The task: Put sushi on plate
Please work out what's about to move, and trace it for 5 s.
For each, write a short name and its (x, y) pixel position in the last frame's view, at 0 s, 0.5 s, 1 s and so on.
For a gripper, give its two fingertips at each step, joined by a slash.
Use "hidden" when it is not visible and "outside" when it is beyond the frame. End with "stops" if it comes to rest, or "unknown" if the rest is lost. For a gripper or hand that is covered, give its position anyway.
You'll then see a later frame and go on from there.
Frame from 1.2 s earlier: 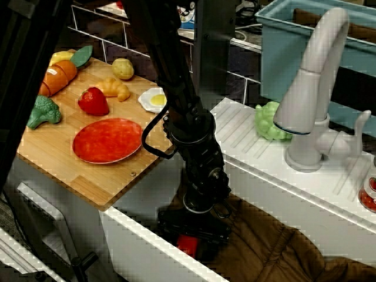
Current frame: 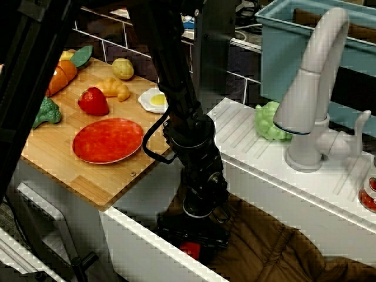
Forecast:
red and white sushi: (189, 253) (187, 253) (172, 229) (154, 200) (136, 170) (118, 156) (99, 153) (126, 104) (136, 101) (130, 111) (115, 125)
red plate: (108, 140) (108, 140) (108, 139) (107, 138) (106, 137) (114, 134) (127, 130) stops
black robot gripper: (172, 258)/(204, 266) (170, 257)/(202, 265) (156, 233)/(188, 242) (140, 204)/(170, 214) (123, 174)/(153, 186) (105, 161)/(135, 173) (85, 159)/(116, 169) (112, 113)/(145, 119) (122, 111)/(153, 116) (125, 111)/(156, 115) (123, 109)/(157, 113)

